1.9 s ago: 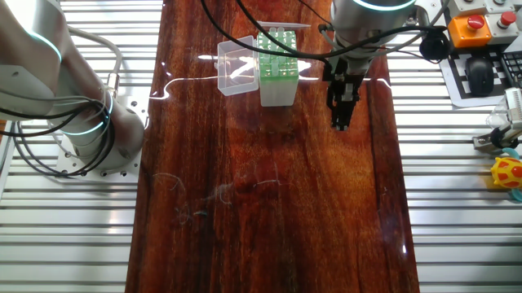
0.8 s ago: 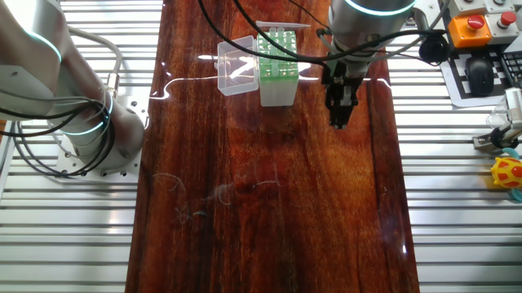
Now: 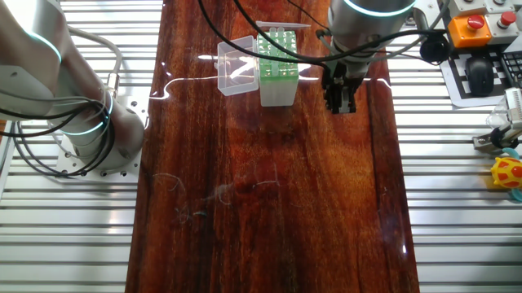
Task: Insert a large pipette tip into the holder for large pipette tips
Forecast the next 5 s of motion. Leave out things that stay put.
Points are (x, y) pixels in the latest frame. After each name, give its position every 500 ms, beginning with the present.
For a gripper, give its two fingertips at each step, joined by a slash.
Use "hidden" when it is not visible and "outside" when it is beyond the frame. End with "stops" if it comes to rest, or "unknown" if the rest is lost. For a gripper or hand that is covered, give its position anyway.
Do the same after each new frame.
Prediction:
gripper: (330, 106)/(331, 110) (330, 108)/(330, 108) (331, 109)/(331, 109) (331, 109)/(331, 109) (331, 109)/(331, 109) (332, 107)/(332, 107) (333, 72)/(333, 72) (332, 61)/(332, 61) (331, 56)/(331, 56) (322, 33)/(322, 33) (321, 29)/(321, 29)

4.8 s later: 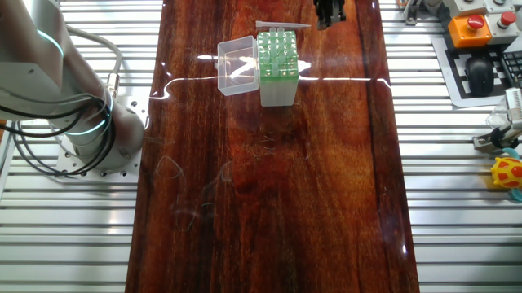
gripper: (321, 29)/(321, 29) (319, 26)/(319, 26) (305, 9)/(305, 12) (304, 7)/(305, 12) (297, 1)/(298, 7) outside/(289, 4) outside/(289, 4) outside/(285, 10) (281, 2)/(283, 14) (281, 6)/(282, 18) (280, 19)/(281, 27)

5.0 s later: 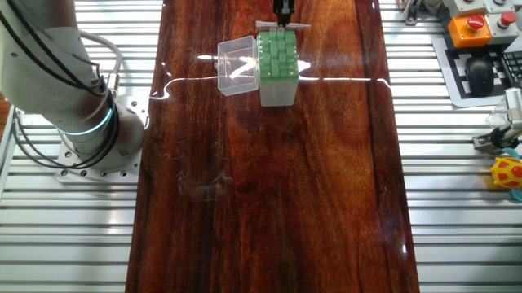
large clear pipette tip: (281, 24) (281, 24) (281, 24) (281, 24) (281, 24) (281, 24) (282, 24) (282, 22) (285, 20) (288, 12) (289, 12)
gripper: (280, 19)/(281, 27) (279, 16)/(281, 28) (267, 17)/(269, 29) (265, 14)/(267, 32) (264, 17)/(265, 31) (262, 15)/(264, 32) (264, 19)/(265, 31) (267, 22)/(268, 27) (270, 22)/(270, 24) (273, 15)/(274, 17) (274, 15)/(274, 18)

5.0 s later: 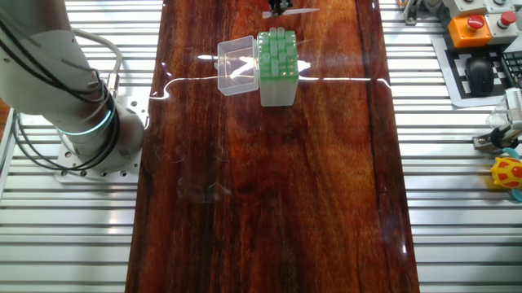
large clear pipette tip: (289, 12) (290, 12) (288, 7) (288, 6) (289, 4) (289, 2) (289, 1) (293, 8) (299, 22) (304, 35) (308, 48)
gripper: (274, 15)/(274, 18) (274, 15)/(274, 18) (272, 10)/(272, 12) (272, 6)/(273, 9) (272, 5)/(272, 8) (274, 0)/(275, 3) outside/(276, 2) (276, 11)/(277, 14) (282, 33)/(283, 36) (281, 37)/(282, 40) (285, 53)/(286, 56)

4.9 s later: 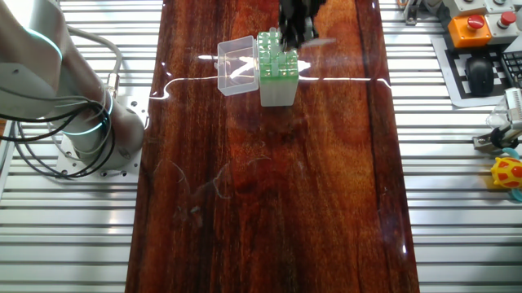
large clear pipette tip: (308, 44) (311, 63) (310, 66) (306, 70) (302, 75) (295, 74) (285, 72) (280, 68) (278, 68) (272, 69) (270, 67)
gripper: (284, 46)/(285, 49) (289, 69)/(291, 72) (288, 72)/(290, 75) (287, 76)/(288, 79) (281, 81)/(282, 84) (279, 82)/(281, 85) (265, 76)/(267, 79) (258, 71)/(260, 74) (256, 72)/(258, 75) (251, 75)/(253, 78) (251, 71)/(253, 75)

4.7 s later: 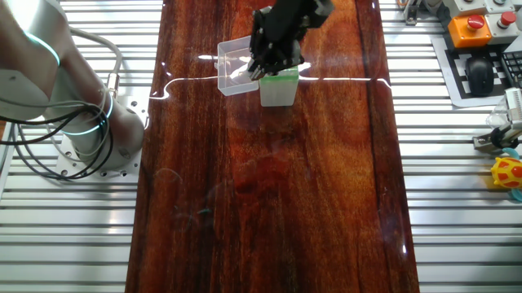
large clear pipette tip: (272, 69) (269, 66) (268, 68) (270, 67) (268, 68) (268, 54) (266, 47) (265, 44) (266, 45) (267, 48) (266, 51)
gripper: (252, 74)/(254, 77) (250, 69)/(252, 73) (249, 70)/(251, 74) (251, 69)/(253, 72) (250, 70)/(251, 73) (249, 56)/(250, 60) (247, 42)/(249, 45) (247, 46)/(248, 50) (247, 47)/(248, 50) (248, 51)/(250, 54) (247, 55)/(248, 58)

